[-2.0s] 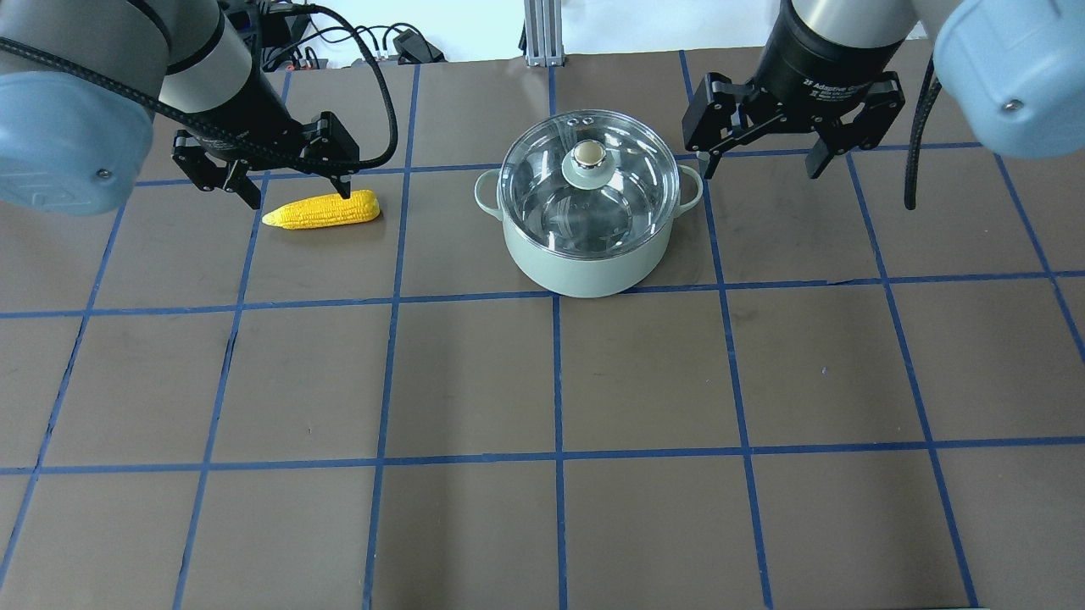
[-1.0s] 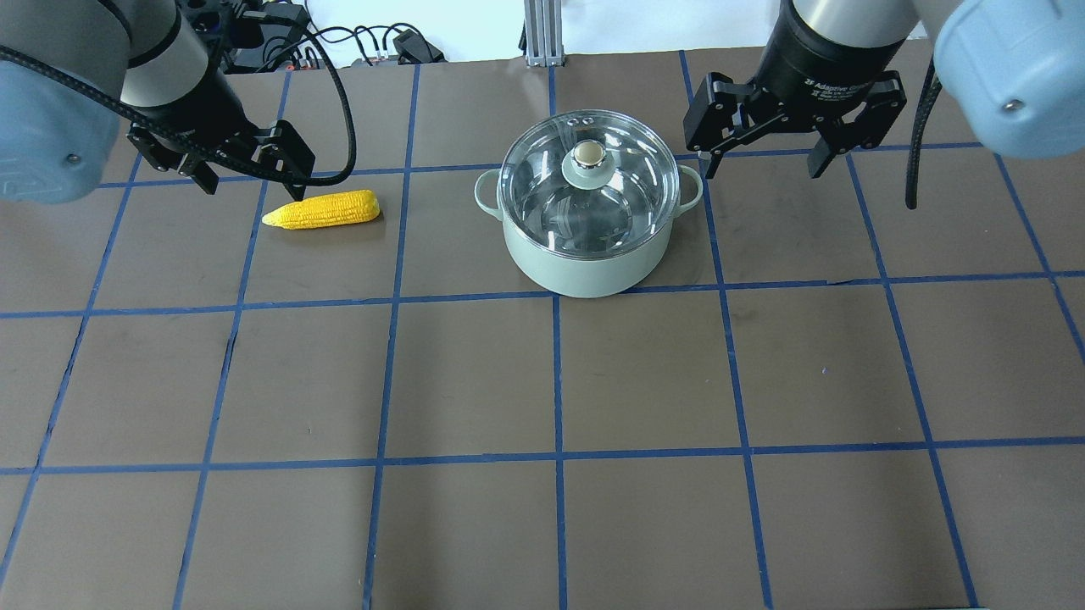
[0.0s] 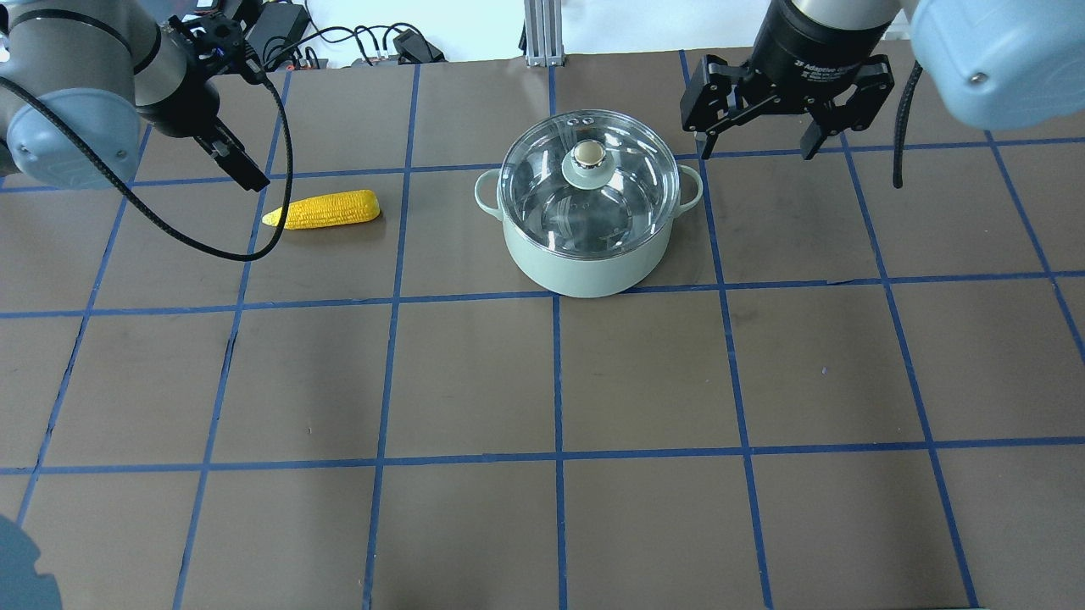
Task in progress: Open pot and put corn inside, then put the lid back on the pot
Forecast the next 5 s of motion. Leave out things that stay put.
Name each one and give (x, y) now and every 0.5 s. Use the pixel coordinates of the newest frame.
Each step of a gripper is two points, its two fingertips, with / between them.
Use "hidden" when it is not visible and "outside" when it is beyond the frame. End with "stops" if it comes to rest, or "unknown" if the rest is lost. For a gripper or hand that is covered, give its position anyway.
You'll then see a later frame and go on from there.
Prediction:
yellow corn cob: (324, 210) (324, 210) (324, 210) (324, 210) (324, 210) (324, 210) (321, 206) (318, 185) (342, 141) (457, 137) (535, 150)
glass pot lid with knob: (588, 183) (588, 183) (588, 183) (588, 183) (589, 183) (592, 182) (596, 169) (653, 155) (749, 170) (769, 184) (770, 185)
robot's left gripper: (224, 139)/(262, 185) (285, 157)/(304, 204) (311, 167)/(318, 216) (321, 173)/(326, 221) (324, 173)/(328, 219) (327, 181)/(331, 227) (328, 196)/(331, 225) (305, 184)/(308, 207) (340, 136)/(345, 159) (466, 130)/(473, 155) (539, 142)/(545, 167)
robot's right gripper: (707, 152)/(800, 153) (636, 124)/(713, 127) (567, 145)/(635, 149) (565, 155)/(627, 157) (564, 160)/(618, 160) (578, 162)/(613, 161) (579, 139)/(615, 137) (632, 111)/(675, 108) (730, 129)/(779, 124) (747, 148)/(797, 142) (747, 149)/(796, 142)

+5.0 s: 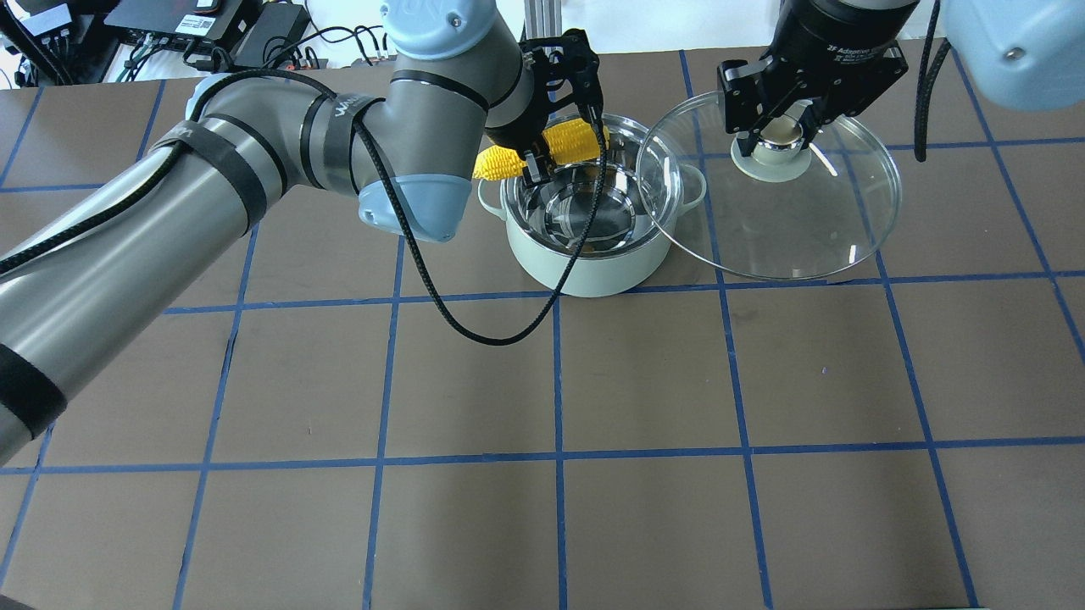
yellow corn cob: (539, 151) (576, 155) (583, 176) (590, 198) (600, 212) stops
glass pot lid with knob: (770, 185) (770, 185) (770, 185) (770, 185) (773, 185) (775, 184) (772, 182) (768, 174) (714, 151) (642, 162) (610, 170)
robot's left gripper: (541, 143)/(548, 168) (580, 146)/(585, 170) (592, 162)/(598, 186) (589, 163)/(600, 200) (580, 125)/(603, 183) (530, 86)/(564, 145) (357, 66)/(408, 109) (255, 71)/(325, 99) (252, 133)/(330, 133) (266, 191)/(342, 181) (266, 204)/(343, 193)
robot's right gripper: (747, 149)/(796, 142) (746, 149)/(796, 142) (747, 149)/(796, 142) (748, 148)/(797, 142) (751, 149)/(801, 142) (751, 148)/(801, 141) (749, 146)/(798, 139) (747, 142)/(796, 135) (700, 117)/(747, 114) (618, 133)/(658, 133) (592, 150)/(629, 152)

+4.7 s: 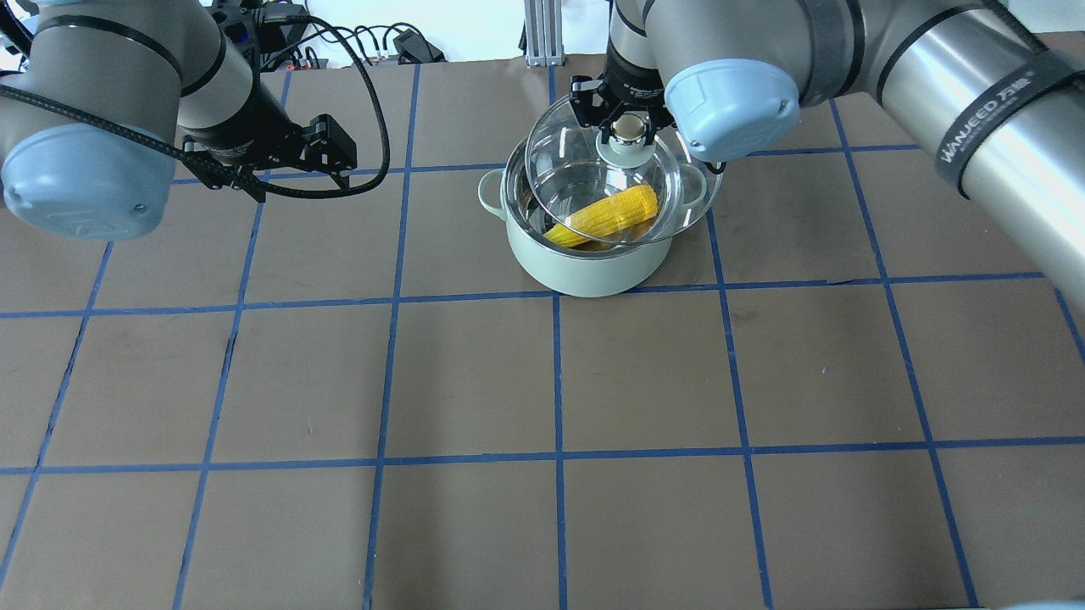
glass pot lid with knob: (619, 166) (606, 172) (594, 178) stops
robot's left gripper: (268, 196)/(344, 184) (263, 217)/(341, 206) (262, 231)/(342, 216) (284, 233)/(363, 221) (283, 232)/(362, 221) (285, 234)/(364, 222) stops
robot's right gripper: (609, 138)/(648, 139) (585, 153)/(622, 156) (576, 158)/(612, 161) stops

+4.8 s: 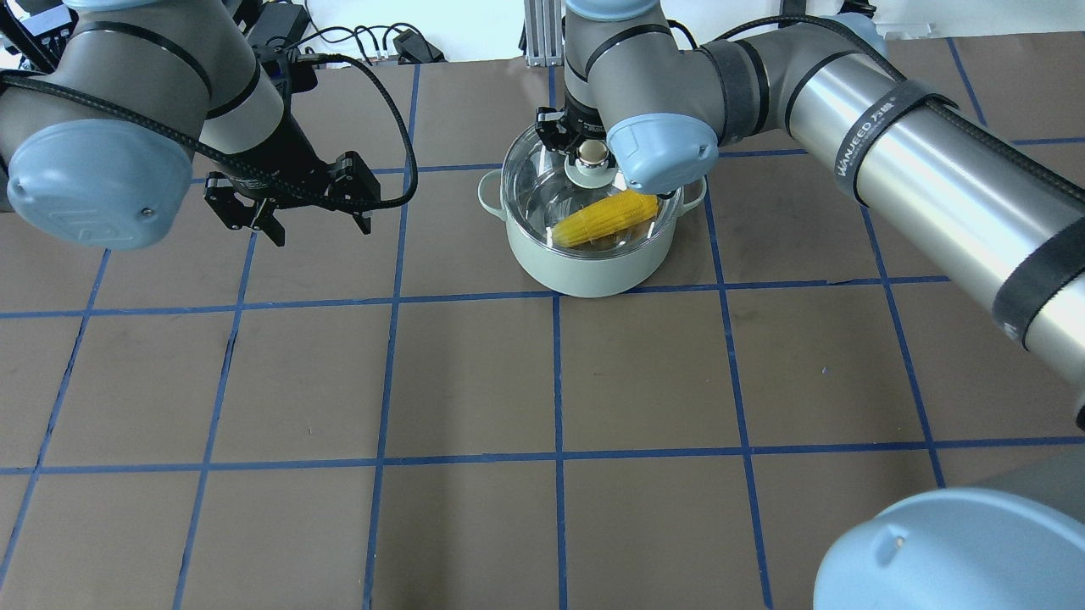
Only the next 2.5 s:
robot's right gripper: (577, 160)/(613, 162) (577, 161)/(612, 163) (574, 164)/(612, 166) (565, 137)/(634, 143) (663, 131)/(748, 132) (721, 147)/(814, 148)

